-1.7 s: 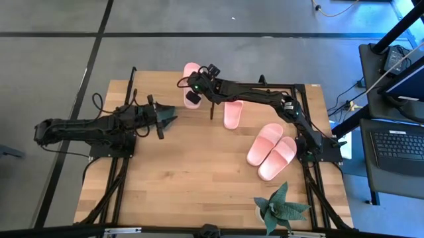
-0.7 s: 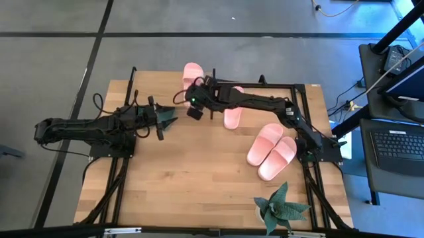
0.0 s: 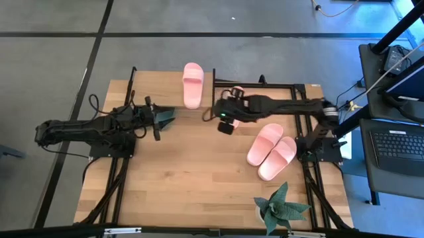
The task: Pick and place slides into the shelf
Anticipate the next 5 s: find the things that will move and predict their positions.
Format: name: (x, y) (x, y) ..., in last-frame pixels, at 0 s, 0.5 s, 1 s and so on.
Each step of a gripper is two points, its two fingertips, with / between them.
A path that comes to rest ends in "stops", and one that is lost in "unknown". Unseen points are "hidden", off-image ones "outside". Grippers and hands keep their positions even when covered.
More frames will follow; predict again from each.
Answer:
pink slide sandal: (233, 108) (233, 108) (233, 108) (233, 108) (234, 108) (225, 91) (196, 85) (176, 86) (171, 85) (171, 84) (172, 82)
robot's right gripper: (222, 113)/(224, 106) (230, 111)/(232, 105) (234, 107)/(235, 100) (236, 102)/(237, 97) (237, 101)/(237, 101) (239, 90)/(239, 90) (199, 73)/(199, 73) (176, 75)/(176, 75) (179, 71)/(179, 71) (175, 73)/(175, 73) (175, 71)/(176, 69)

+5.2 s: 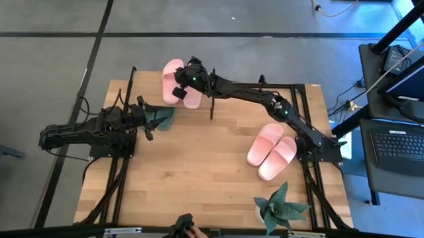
pink slide sandal: (264, 144) (264, 144) (264, 144) (264, 144) (264, 144) (264, 144) (264, 144) (264, 144) (264, 144) (264, 143) (254, 139)
robot's right gripper: (175, 72)/(176, 69) (174, 70)/(176, 67) (190, 91)/(191, 87) (217, 118)/(218, 115) (239, 132)/(241, 129) (267, 151)/(270, 149) (272, 157)/(275, 155) (268, 155)/(274, 150) (270, 149)/(276, 144) (272, 143)/(274, 140) (261, 137)/(262, 137)

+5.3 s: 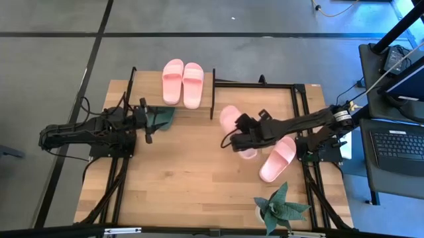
pink slide sandal: (238, 132) (215, 136) (200, 141) (195, 143) (196, 143) (197, 143) (197, 143) (197, 143) (196, 143) (193, 144) (189, 151)
robot's left gripper: (167, 113)/(169, 122) (169, 114)/(171, 123) (173, 122)/(173, 131) (173, 123)/(173, 132) (173, 123)/(173, 132) (173, 126)/(173, 136) (185, 144)/(182, 154) (198, 137)/(198, 146) (204, 139)/(206, 147) (199, 145)/(202, 152) (194, 155)/(195, 163)
robot's right gripper: (244, 122)/(245, 122) (219, 126)/(219, 125) (204, 131)/(204, 131) (197, 134)/(198, 134) (197, 136)/(199, 133) (202, 138)/(206, 132) (211, 135)/(216, 128) (220, 136)/(225, 129) stops

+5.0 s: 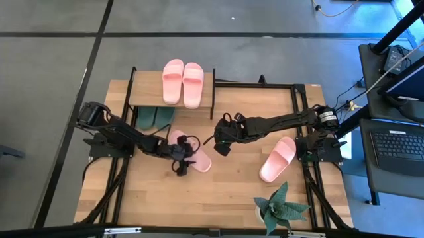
pink slide sandal: (189, 151) (189, 157) (186, 160) (186, 159) (186, 159) (186, 159) (188, 149) (189, 138) (191, 129) (192, 124) (192, 114)
robot's left gripper: (194, 155)/(195, 163) (191, 164)/(187, 172) (189, 168)/(183, 175) (190, 161)/(185, 168) (176, 169)/(172, 175) (170, 182)/(165, 189) (175, 185)/(172, 191) (187, 171)/(185, 177) (192, 153)/(191, 159) (192, 150)/(191, 155) (190, 134)/(191, 140)
robot's right gripper: (221, 136)/(225, 129) (221, 136)/(225, 129) (221, 136)/(225, 129) (221, 136)/(225, 129) (221, 136)/(225, 129) (220, 136)/(224, 129) (219, 136)/(224, 129) (219, 136)/(223, 129) (215, 138)/(218, 132) (206, 135)/(209, 128) (206, 133)/(209, 126)

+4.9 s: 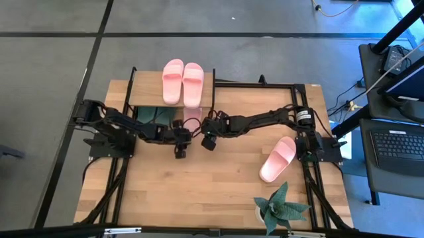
pink slide sandal: (278, 159) (278, 159) (278, 159) (278, 159) (277, 159) (270, 159) (264, 159) (254, 158) (234, 150) (214, 143) (205, 140)
robot's left gripper: (191, 137)/(191, 143) (190, 137)/(191, 143) (186, 131)/(186, 138) (174, 129)/(173, 135) stops
robot's right gripper: (206, 133)/(209, 126) (209, 134)/(212, 128) (233, 139)/(237, 133) (260, 144)/(267, 138) (272, 155)/(284, 147) (281, 160)/(293, 151) (284, 157)/(285, 156) (255, 145)/(255, 145) (221, 135)/(221, 135) (205, 133)/(205, 132) (205, 134)/(206, 132)

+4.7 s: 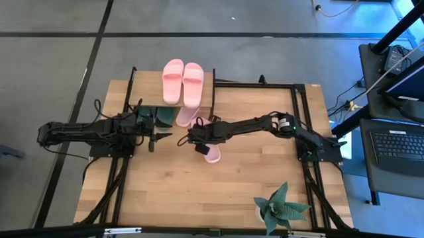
pink slide sandal: (205, 139) (204, 140) (203, 141) (203, 141) (203, 141) (202, 137) (200, 131) stops
robot's right gripper: (204, 133)/(205, 132) (205, 136)/(206, 133) (202, 136)/(205, 128) (205, 158)/(206, 150) (208, 179)/(208, 171) (205, 173)/(205, 166) (198, 162)/(199, 155) (193, 157)/(193, 150) (194, 162)/(193, 154) (197, 153)/(197, 144) (200, 151)/(200, 143)

